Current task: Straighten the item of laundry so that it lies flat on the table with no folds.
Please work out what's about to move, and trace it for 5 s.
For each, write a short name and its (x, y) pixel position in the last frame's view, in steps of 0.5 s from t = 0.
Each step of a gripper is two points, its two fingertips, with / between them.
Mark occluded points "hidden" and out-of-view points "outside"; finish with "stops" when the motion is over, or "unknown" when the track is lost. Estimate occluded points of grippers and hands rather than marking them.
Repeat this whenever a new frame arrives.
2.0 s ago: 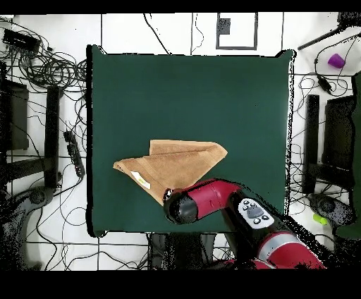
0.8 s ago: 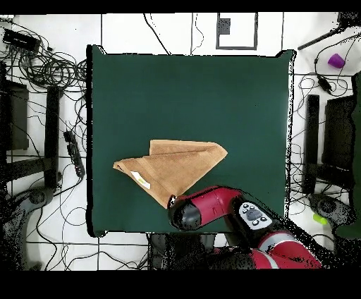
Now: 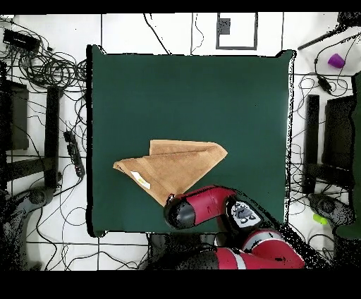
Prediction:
gripper: (178, 199)/(187, 202) (178, 199)/(187, 203) (178, 199)/(187, 203) (178, 199)/(186, 203) (178, 199)/(178, 199) (178, 199)/(178, 199) (180, 200)/(182, 200) (185, 200)/(194, 200) (184, 200)/(194, 198) (185, 200)/(195, 201) (188, 192)/(198, 195)

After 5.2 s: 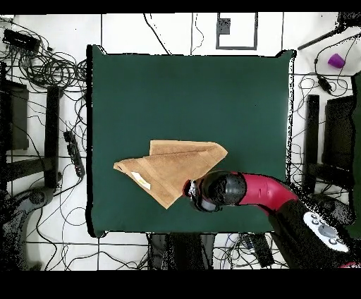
gripper: (187, 191)/(197, 195) (174, 185)/(184, 189) (149, 171)/(160, 173) (149, 170)/(159, 172) (149, 170)/(159, 172) (150, 171)/(160, 172) (150, 173)/(160, 173) (151, 175)/(160, 174) (150, 178)/(160, 175) (150, 180)/(160, 176) (151, 181)/(160, 177)

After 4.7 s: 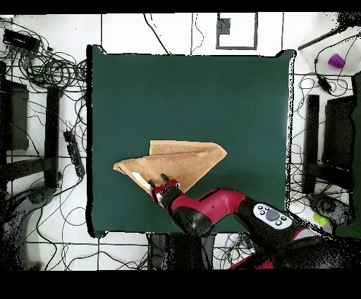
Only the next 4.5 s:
tan towel: (171, 168) (171, 168) (180, 171) (184, 174) stops
gripper: (151, 180)/(160, 176) (152, 182)/(161, 177) (162, 188)/(171, 183) (171, 194)/(180, 189) (171, 195)/(180, 190) (172, 197)/(180, 190) (173, 198)/(180, 190) (174, 199)/(180, 190) stops

